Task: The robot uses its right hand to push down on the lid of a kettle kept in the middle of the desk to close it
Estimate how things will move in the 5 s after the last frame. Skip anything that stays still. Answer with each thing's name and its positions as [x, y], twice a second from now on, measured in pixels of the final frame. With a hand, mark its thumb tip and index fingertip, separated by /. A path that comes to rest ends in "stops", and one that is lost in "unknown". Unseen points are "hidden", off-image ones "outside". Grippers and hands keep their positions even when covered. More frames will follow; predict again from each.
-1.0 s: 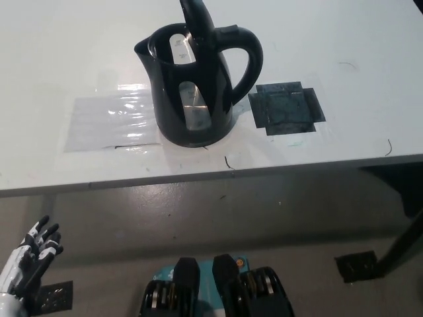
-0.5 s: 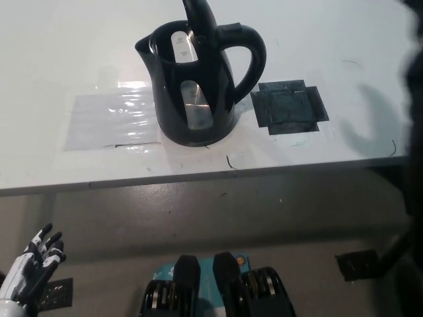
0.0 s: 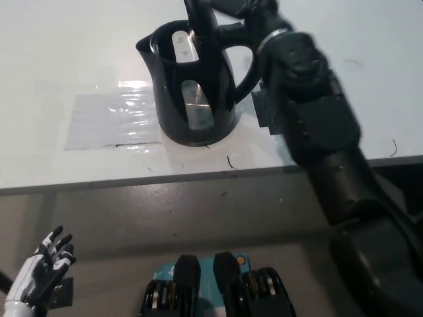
black kettle lid: [198, 15] [185, 21] [178, 28] [174, 34] [174, 32] [182, 26] [185, 34] [182, 40] stops
left robot hand: [73, 260]/[61, 227] [92, 292]/[82, 258] [106, 311]/[98, 278] [116, 314]/[110, 282] [124, 311]/[119, 278] [127, 306]/[122, 272] [124, 304]/[119, 269] [123, 302]/[118, 267] [121, 304]/[116, 269] [120, 304]/[115, 269] [110, 300]/[104, 265]
right robot hand: [195, 0]/[221, 0] [180, 0]/[201, 0] [173, 0]/[187, 0] [168, 0]/[177, 0] [144, 0]/[159, 0] [112, 0]/[128, 0] [130, 0]/[143, 0] [145, 5]/[152, 0] [145, 7]/[174, 0] [219, 48]/[245, 1] [322, 110]/[349, 67]

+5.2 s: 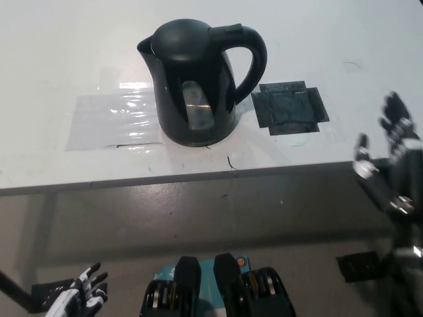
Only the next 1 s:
left robot hand: [106, 298]/[99, 264] [87, 264]/[79, 230] [89, 256]/[78, 223]

